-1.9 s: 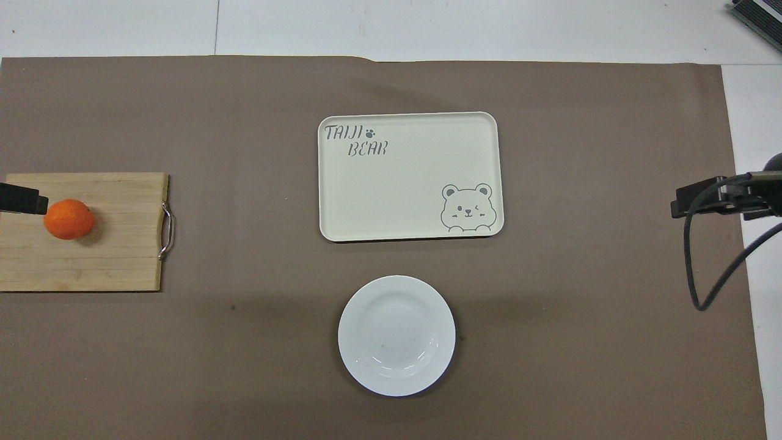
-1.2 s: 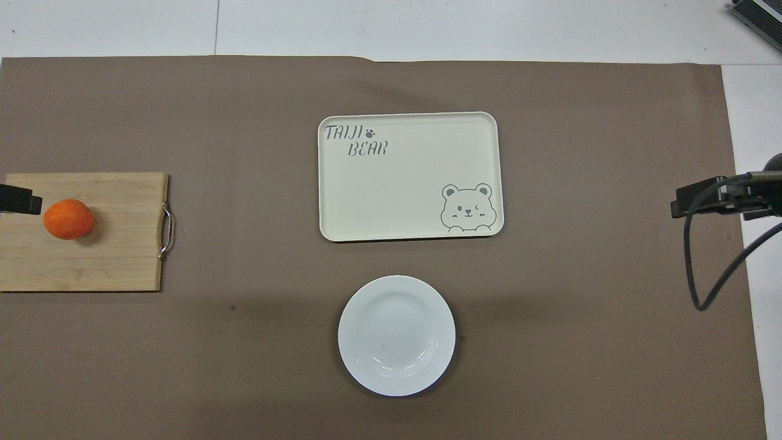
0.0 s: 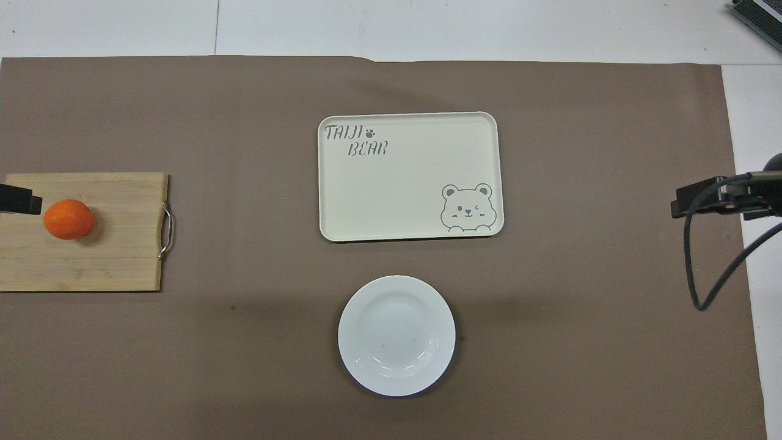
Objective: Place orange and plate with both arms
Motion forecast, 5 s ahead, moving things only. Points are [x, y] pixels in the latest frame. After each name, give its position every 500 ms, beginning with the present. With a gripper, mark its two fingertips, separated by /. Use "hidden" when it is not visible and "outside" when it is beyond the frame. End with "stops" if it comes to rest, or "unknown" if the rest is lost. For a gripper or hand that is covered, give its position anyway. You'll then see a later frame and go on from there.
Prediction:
robot's left gripper: [31, 204]/outside [31, 204]/outside [31, 204]/outside [31, 204]/outside [31, 204]/outside [29, 196]/outside [34, 192]/outside [43, 195]/outside [60, 204]/[19, 176] [79, 215]/[44, 186] [80, 231]/[48, 201]

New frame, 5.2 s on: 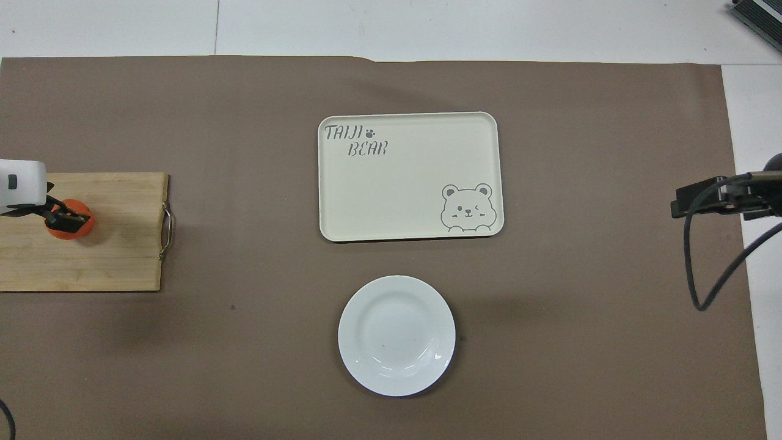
orange: [68, 219] [68, 215] [98, 196] [175, 201] [289, 236] [353, 284] hidden hidden hidden hidden hidden
robot's left gripper: [81, 231]/[50, 203] [77, 220]/[48, 196] [114, 204]/[82, 181] [197, 205]/[163, 187] [307, 235]/[271, 220] [381, 299]/[344, 283] [390, 307]/[353, 293] [403, 313]/[367, 300] [406, 319]/[369, 307] [409, 320]/[365, 305] [394, 287]/[349, 275]
robot's right gripper: [743, 212]/[676, 210] [743, 212]/[676, 210] [743, 212]/[676, 210] [743, 212]/[676, 210] [743, 212]/[676, 210] [743, 212]/[676, 210] [743, 212]/[676, 210] [739, 220]/[673, 218] [685, 255]/[625, 255] [623, 264]/[571, 266] [546, 280]/[501, 282]

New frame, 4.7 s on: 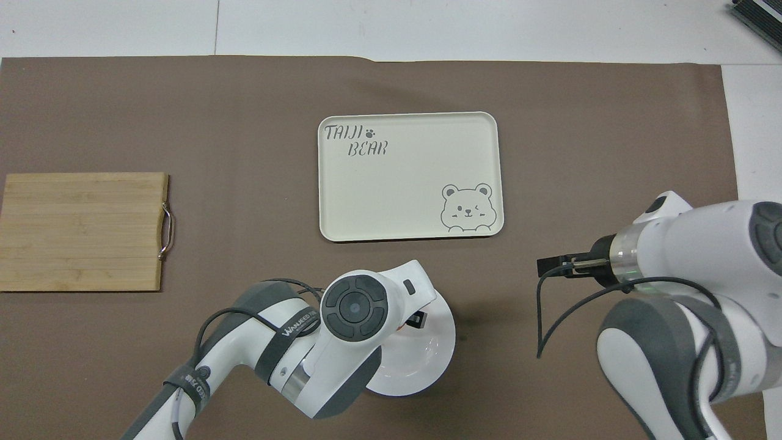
orange: hidden [390, 312] [390, 312] [390, 312] [389, 312] [388, 312] [388, 326] [386, 351] [390, 340] [415, 286] [406, 207]
white plate: [397, 335] [397, 335] [397, 335] [397, 335] [396, 336] [394, 337] [393, 339] [394, 340] [415, 329] [420, 264] [420, 208]
robot's left gripper: [408, 311]/[363, 298] [366, 249]/[319, 238] [297, 191]/[244, 179] [191, 162]/[131, 147] [84, 182]/[16, 168] [73, 187]/[4, 173] stops
robot's right gripper: [583, 267]/[535, 270] [519, 290]/[479, 289] [478, 306]/[447, 309] [462, 321]/[437, 326] [444, 331]/[425, 336] [442, 345]/[424, 349] [433, 354]/[424, 355] [435, 351]/[432, 352] [454, 343]/[453, 343] [455, 288]/[454, 287] [452, 228]/[450, 226]

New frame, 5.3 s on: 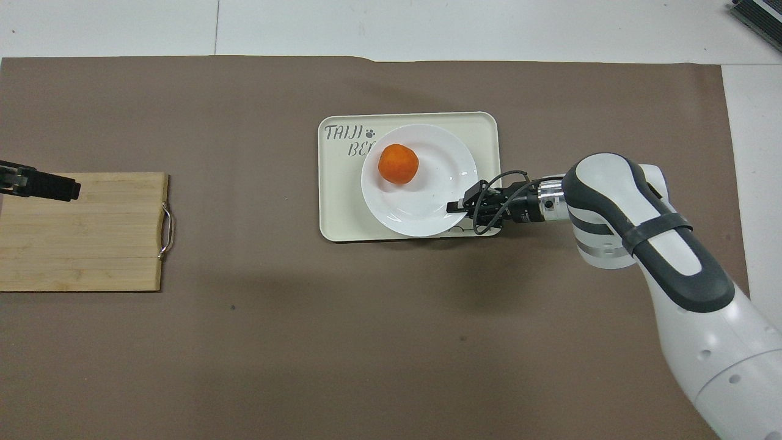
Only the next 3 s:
orange: [398, 164] [388, 179] [391, 157] [387, 174] stops
robot's left gripper: [71, 189]/[2, 176] [73, 189]/[4, 175] [77, 189]/[8, 175] [80, 189]/[11, 175] [86, 189]/[18, 174] stops
robot's right gripper: [447, 209]/[446, 207] [442, 204]/[437, 197] [490, 198]/[466, 175] [574, 196]/[530, 188] [725, 196]/[663, 196] [773, 220]/[701, 220] [773, 220]/[701, 222]

